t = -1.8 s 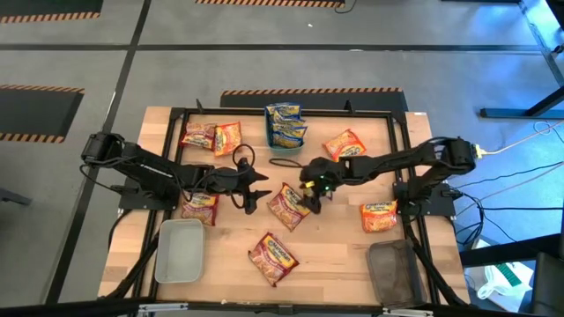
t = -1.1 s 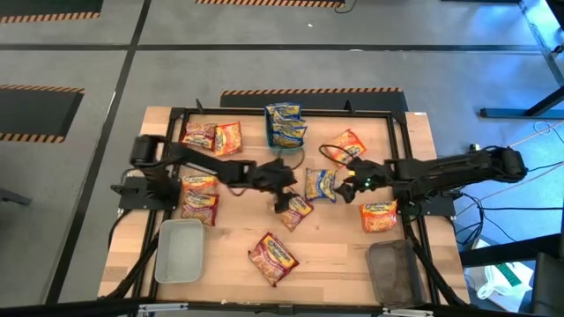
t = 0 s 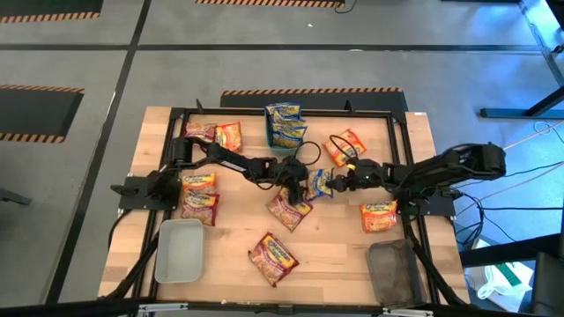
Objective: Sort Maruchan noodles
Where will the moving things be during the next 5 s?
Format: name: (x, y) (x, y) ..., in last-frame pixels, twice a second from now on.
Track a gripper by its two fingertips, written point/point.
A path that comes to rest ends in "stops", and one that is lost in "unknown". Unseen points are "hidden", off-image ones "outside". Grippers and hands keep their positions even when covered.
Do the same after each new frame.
blue noodle packet: (319, 183) (319, 186) (321, 187) (320, 186) (320, 186) (313, 183) (303, 167) (290, 136) (286, 126) stops
robot's left gripper: (304, 179)/(306, 190) (304, 179)/(306, 190) (305, 179)/(307, 190) (306, 179)/(308, 190) (300, 184)/(301, 197) (281, 187)/(281, 200) (260, 197)/(259, 210) stops
robot's right gripper: (325, 184)/(334, 183) (322, 183)/(330, 181) (321, 184)/(329, 183) (318, 182)/(323, 181) (318, 182)/(321, 180) (311, 180)/(313, 177) (302, 164)/(304, 159) (286, 130)/(287, 124) (291, 129)/(291, 124) stops

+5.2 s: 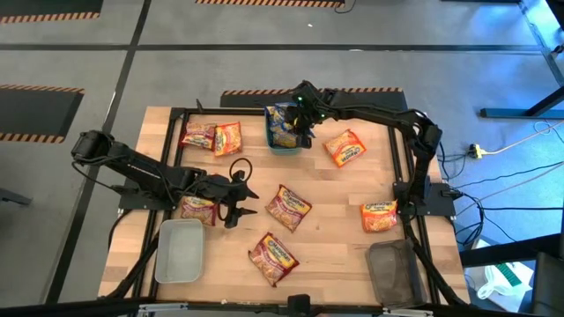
blue noodle packet: (285, 125) (288, 131) (289, 136) (289, 138) (289, 139) (289, 140) (290, 141) (290, 141) (289, 139) stops
robot's right gripper: (289, 133)/(289, 127) (290, 142)/(290, 137) (287, 151)/(287, 144) (286, 150)/(286, 137) (304, 159)/(305, 146) (300, 167)/(300, 160) (292, 171)/(292, 171) (281, 163)/(281, 163) (277, 154)/(277, 154) (271, 150)/(271, 150) (270, 156)/(270, 156)

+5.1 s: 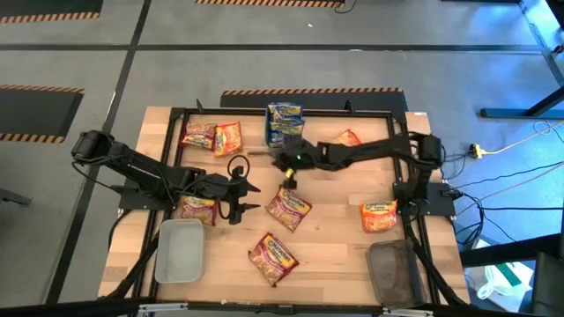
robot's left gripper: (261, 192)/(261, 206) (266, 187)/(267, 201) (280, 183)/(282, 200) (279, 179)/(286, 191) (282, 189)/(288, 201) (284, 198)/(287, 209) (289, 177)/(295, 189) (288, 196)/(292, 205) (289, 202)/(291, 206) stops
robot's right gripper: (272, 165)/(272, 165) (294, 200)/(294, 199) (299, 204)/(299, 204) (300, 222)/(300, 222) (301, 223)/(301, 223) (302, 220)/(302, 220) (301, 218)/(301, 218) (300, 219)/(300, 219) (297, 219)/(297, 219) (295, 227)/(296, 216) (310, 221)/(311, 207)

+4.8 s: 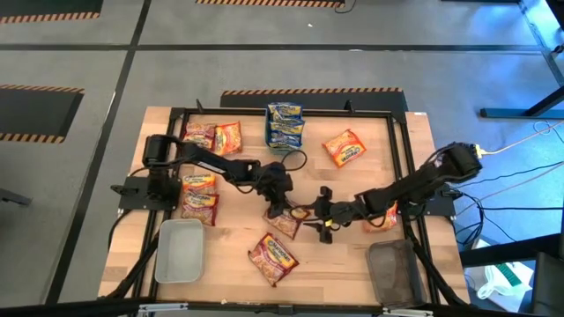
dark red noodle packet: (286, 216) (289, 210) (291, 205) (291, 201) (292, 196) (293, 196) (292, 196) (280, 197) (278, 199) (278, 200) (264, 201)
robot's left gripper: (291, 206)/(291, 208) (293, 200)/(293, 202) (295, 194)/(295, 197) (293, 191)/(294, 194) (295, 189)/(295, 191) (295, 188)/(296, 191) (294, 190)/(294, 198) (282, 184)/(282, 199) (275, 190)/(274, 205) (276, 196)/(276, 202) (267, 196)/(267, 198)
robot's right gripper: (303, 223)/(304, 210) (313, 218)/(315, 205) (300, 210)/(302, 197) (292, 218)/(293, 204) (287, 207)/(290, 193) (288, 203)/(289, 197) (288, 202)/(289, 198) (282, 205)/(283, 200) (276, 204)/(277, 199) (276, 206)/(277, 197) (288, 209)/(289, 194)

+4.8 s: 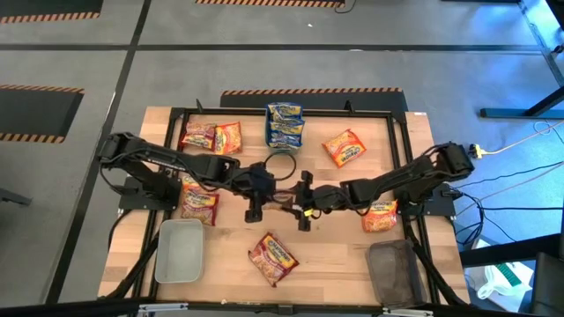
dark red noodle packet: (275, 199) (249, 203) (218, 211) (190, 223) (181, 228) (183, 224) (182, 222) (180, 224) stops
robot's left gripper: (273, 198)/(273, 200) (255, 197)/(255, 198) (215, 213)/(215, 215) (182, 229)/(182, 230) (179, 231)/(179, 232) (184, 225)/(184, 226) (180, 216)/(181, 224) (175, 215)/(177, 225) (186, 210)/(190, 221) (226, 226)/(227, 237) (243, 214)/(245, 223)
robot's right gripper: (281, 209)/(282, 194) (294, 210)/(296, 195) (296, 201)/(299, 188) (292, 198)/(296, 185) (291, 198)/(294, 185) (291, 198)/(295, 184) (291, 199)/(294, 186) (291, 201)/(294, 187) (291, 202)/(294, 188) (293, 215)/(293, 202) (291, 225)/(289, 211)

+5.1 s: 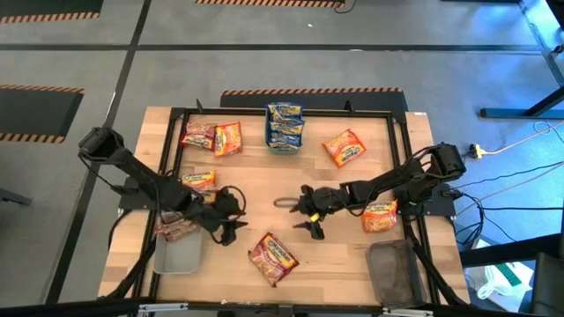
robot's left gripper: (246, 216)/(248, 225) (264, 240)/(265, 249) (263, 254)/(264, 262) (270, 239)/(273, 248) (273, 235)/(276, 247) (272, 239)/(276, 252) (271, 239)/(276, 250) (275, 253)/(280, 261) (277, 253)/(280, 259) stops
robot's right gripper: (293, 229)/(290, 215) (302, 264)/(298, 250) (298, 244)/(299, 230) (300, 268)/(299, 253) (297, 290)/(293, 274) (293, 280)/(291, 265) (293, 277)/(292, 262) (291, 273)/(290, 258) (291, 272)/(290, 257) (291, 274)/(291, 258) (295, 270)/(294, 254)

